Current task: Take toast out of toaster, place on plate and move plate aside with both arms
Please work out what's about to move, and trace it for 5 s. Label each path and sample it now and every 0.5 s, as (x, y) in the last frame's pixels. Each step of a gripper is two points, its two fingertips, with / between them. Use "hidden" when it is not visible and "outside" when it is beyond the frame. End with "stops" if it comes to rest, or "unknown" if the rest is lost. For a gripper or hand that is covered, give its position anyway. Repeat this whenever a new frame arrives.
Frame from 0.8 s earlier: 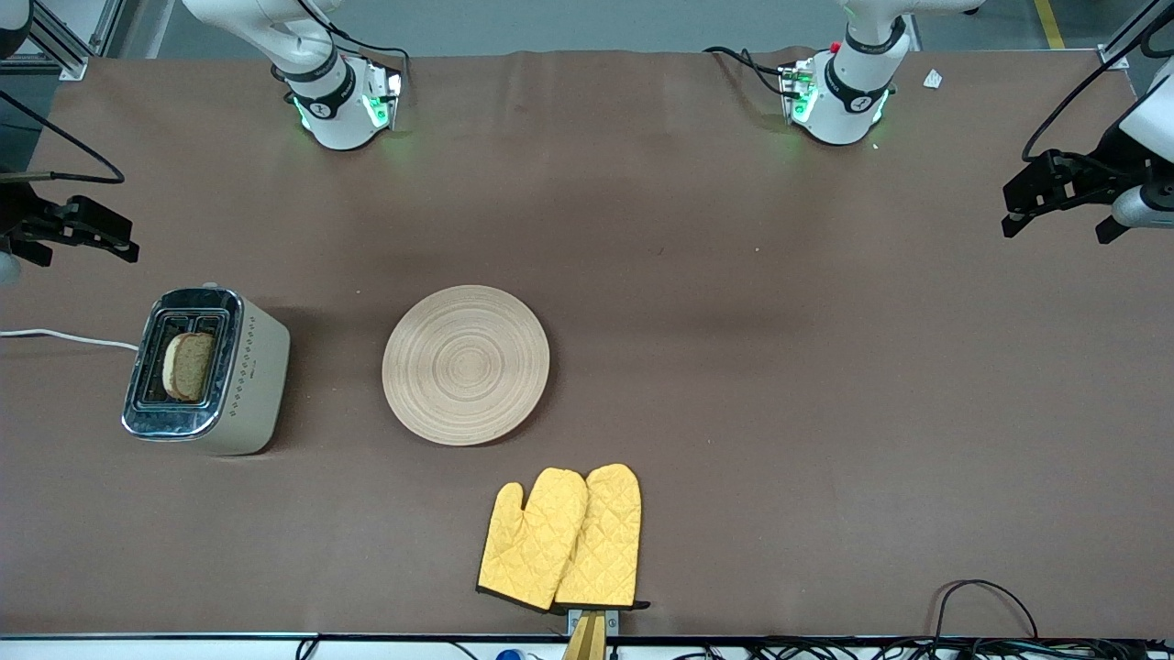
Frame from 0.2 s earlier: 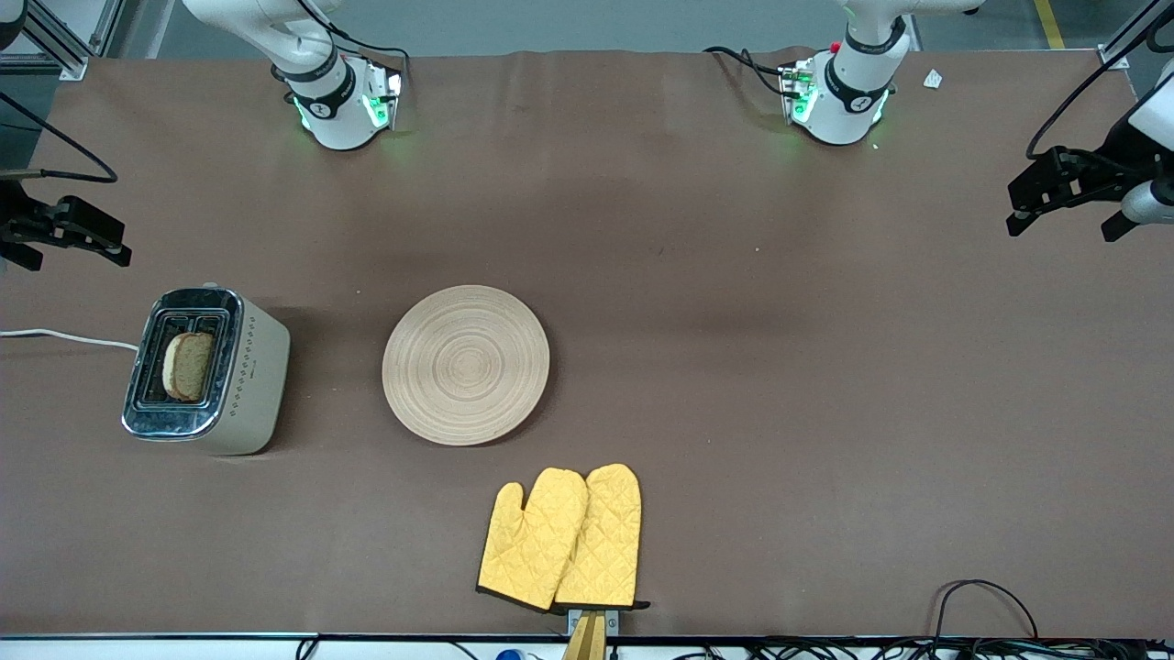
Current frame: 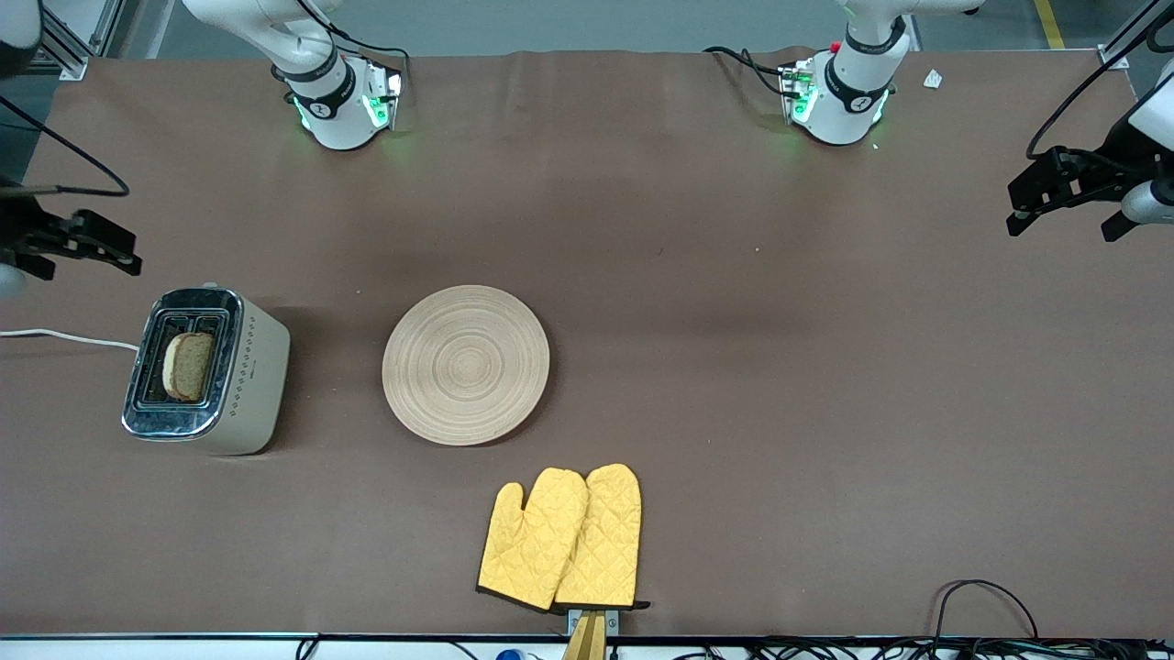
slice of toast: (189, 367) (189, 367) (189, 367) (187, 366) (172, 354) (296, 351) (453, 357) (460, 362) (436, 369) stops
robot's left gripper: (1013, 230)/(1101, 235) (1013, 230)/(1101, 235) (1012, 230)/(1099, 235) (1011, 231)/(1098, 236) (1011, 231)/(1097, 236) (1006, 233)/(1092, 238) (996, 243)/(1079, 248) (991, 246)/(1070, 250) (877, 260)/(942, 267) (733, 315)/(779, 320) (592, 359)/(628, 361)
robot's right gripper: (57, 272)/(137, 268) (104, 331)/(169, 330) (135, 351)/(194, 350) (175, 360)/(192, 360) (138, 344)/(144, 343) (258, 343)/(263, 341) (432, 351)/(436, 350) (446, 348)/(450, 347) (362, 367)/(393, 360) (178, 334)/(234, 321) (37, 252)/(110, 240)

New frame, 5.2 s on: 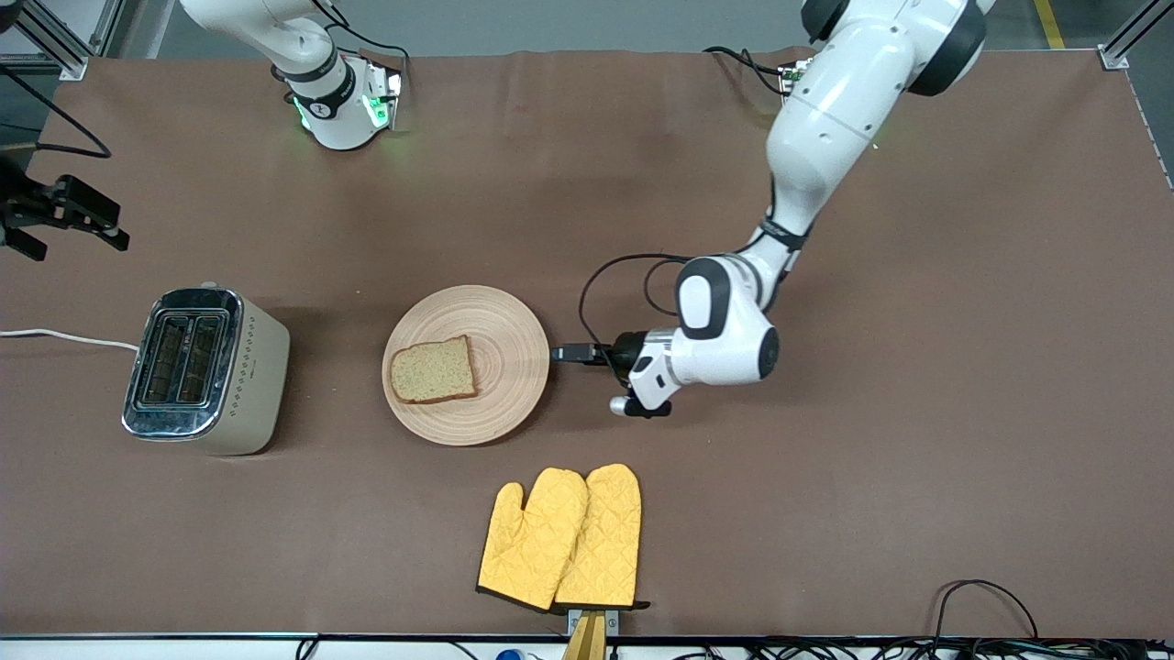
slice of toast: (433, 370) (433, 370) (442, 383) (501, 408) (609, 406) (696, 399) (783, 392) (818, 389) stops
round wooden plate: (466, 365) (466, 365) (475, 377) (537, 403) (648, 402) (732, 395) (815, 388) (849, 385) stops
robot's left gripper: (553, 355)/(586, 359) (516, 347)/(542, 352) (526, 356)/(529, 357) (588, 398)/(591, 399) (774, 400)/(775, 401) (901, 382)/(902, 383) (910, 379)/(910, 380) (936, 386)/(940, 396) (930, 389)/(972, 415) (958, 312)/(1033, 326) (978, 249)/(1056, 257)
robot's right gripper: (46, 253)/(122, 244) (33, 242)/(113, 233) (55, 248)/(134, 240) (56, 243)/(134, 242) (51, 242)/(130, 242) (52, 243)/(131, 242) (54, 244)/(133, 243) (23, 231)/(109, 229) (24, 232)/(110, 231) (24, 254)/(110, 248) (23, 258)/(105, 260)

